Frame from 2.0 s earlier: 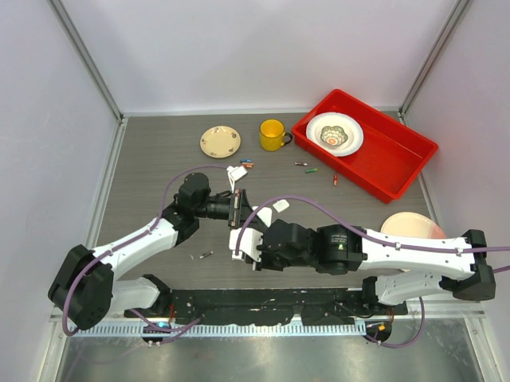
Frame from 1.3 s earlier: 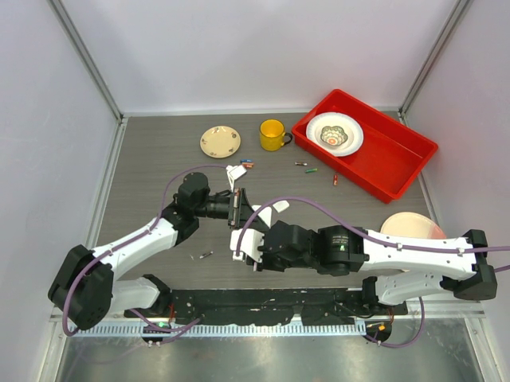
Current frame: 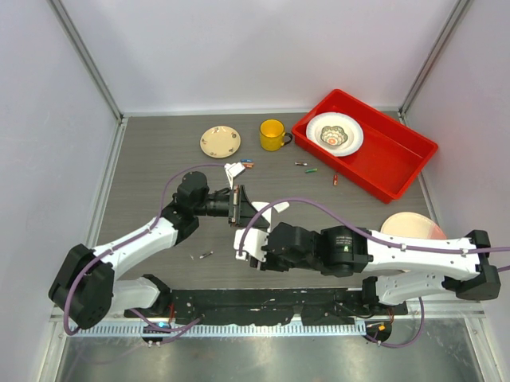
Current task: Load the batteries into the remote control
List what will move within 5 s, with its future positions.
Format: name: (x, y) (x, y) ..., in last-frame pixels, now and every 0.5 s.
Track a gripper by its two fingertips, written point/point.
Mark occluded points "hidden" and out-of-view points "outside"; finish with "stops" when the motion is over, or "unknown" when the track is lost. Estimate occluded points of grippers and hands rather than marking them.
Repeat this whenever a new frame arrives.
robot's left gripper: (269, 225)/(270, 224) (269, 227)/(270, 226) (270, 223)/(271, 222) (269, 219)/(270, 218) (269, 218)/(270, 217) stops
robot's right gripper: (260, 257)/(262, 244) (265, 251)/(268, 235) (266, 227)/(287, 210) (253, 241)/(273, 228) (255, 243)/(275, 230) (255, 244)/(275, 232) (255, 243)/(275, 231) (255, 242)/(275, 231) (254, 243)/(274, 233) (256, 242)/(273, 234) (257, 239)/(272, 233)

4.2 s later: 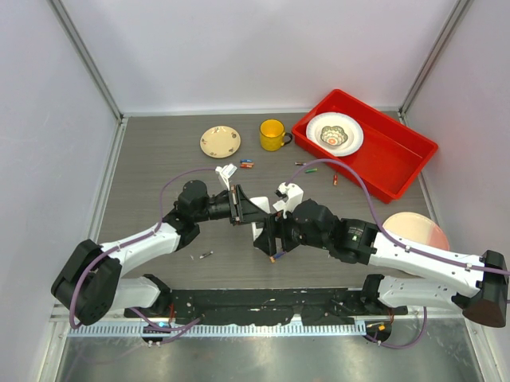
white remote control: (261, 223) (261, 221) (261, 220) (261, 218) (261, 217) (259, 213) (259, 211) stops
robot's left gripper: (269, 217)/(270, 216) (268, 215)/(270, 215) (268, 214)/(269, 213) (267, 212)/(269, 211) (266, 210)/(267, 209) (265, 208)/(266, 207) (265, 205)/(266, 204) stops
robot's right gripper: (255, 243)/(273, 233) (256, 241)/(272, 234) (258, 238)/(271, 233) (258, 237)/(271, 232) (258, 236)/(271, 230) (258, 234)/(271, 227) (258, 231)/(272, 223) stops

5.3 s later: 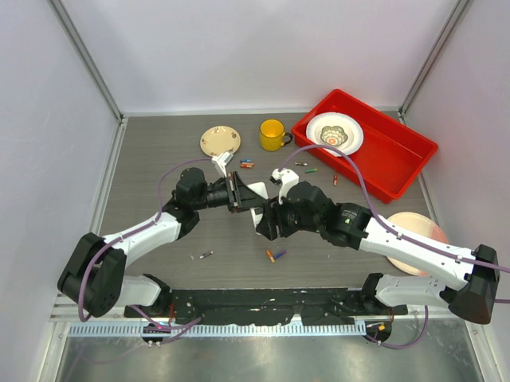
robot's right gripper: (260, 228)/(273, 221) (259, 231)/(278, 222) (259, 232)/(279, 222) (260, 231)/(280, 221) (260, 231)/(281, 222) (263, 229)/(283, 220) (264, 226)/(280, 219) (266, 224)/(278, 219) (266, 221)/(280, 216) stops

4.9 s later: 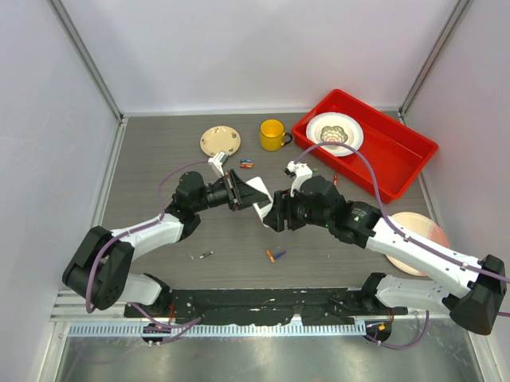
robot's right gripper: (266, 219)/(281, 214) (266, 222)/(285, 216) (267, 223)/(287, 217) (267, 223)/(287, 217) (266, 223)/(288, 216) (265, 224)/(286, 217) (264, 225)/(285, 218) (263, 225)/(284, 218) (260, 224)/(281, 218) stops

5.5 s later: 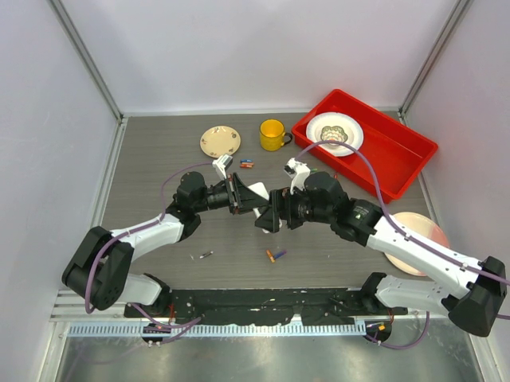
robot's right gripper: (257, 222)/(277, 215) (264, 215)/(284, 214) (264, 216)/(282, 217) (265, 215)/(283, 217) (270, 210)/(290, 209) (274, 220)/(295, 212) (273, 226)/(294, 216) (271, 225)/(292, 216) (271, 224)/(292, 214) (268, 221)/(288, 212) (264, 226)/(284, 218)

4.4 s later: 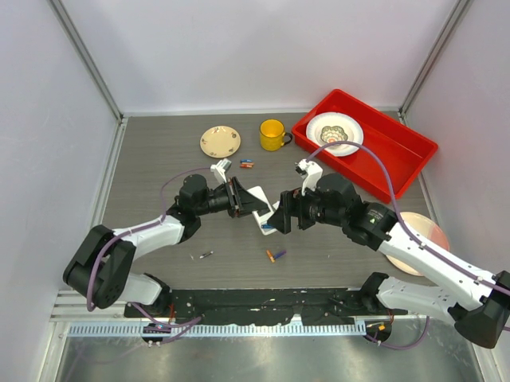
white remote control: (263, 210) (263, 210) (262, 210) (262, 210) (262, 209) (263, 205) (263, 204) (262, 207) (257, 205) (247, 201) (231, 197)
blue battery: (268, 227) hidden hidden hidden hidden (273, 219) hidden (269, 223) (263, 218) (253, 210) (266, 198)
robot's left gripper: (265, 207)/(267, 205) (265, 207)/(266, 206) (265, 207)/(266, 205) (265, 207)/(266, 205) (265, 206)/(266, 205) (266, 202)/(267, 201) (266, 200)/(267, 199) (266, 200)/(267, 198) (256, 199)/(258, 198) (238, 196)/(242, 196) (231, 193)/(235, 194)
robot's right gripper: (269, 221)/(289, 212) (264, 226)/(284, 218) (261, 225)/(281, 219) (262, 226)/(282, 219) (261, 224)/(281, 218) (265, 226)/(281, 227) (264, 220)/(277, 223) (274, 211)/(287, 215) (284, 208)/(303, 210) (289, 215)/(309, 217) (291, 218)/(313, 219)

